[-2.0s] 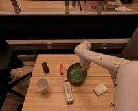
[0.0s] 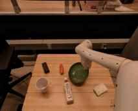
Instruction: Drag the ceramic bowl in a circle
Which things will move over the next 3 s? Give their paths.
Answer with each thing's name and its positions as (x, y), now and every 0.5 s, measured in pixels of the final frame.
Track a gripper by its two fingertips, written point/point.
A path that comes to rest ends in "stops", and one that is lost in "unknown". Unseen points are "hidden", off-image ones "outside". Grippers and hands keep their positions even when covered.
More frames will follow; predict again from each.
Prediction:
green ceramic bowl: (78, 73) (79, 73) (82, 72) (86, 75) (89, 77) (85, 77) (82, 76)
robot's right gripper: (88, 68)/(87, 68) (89, 68)/(88, 68) (92, 67)/(91, 68) (100, 71)/(99, 71) (98, 71)/(97, 72) (95, 72)/(94, 72) (92, 71)/(91, 72)

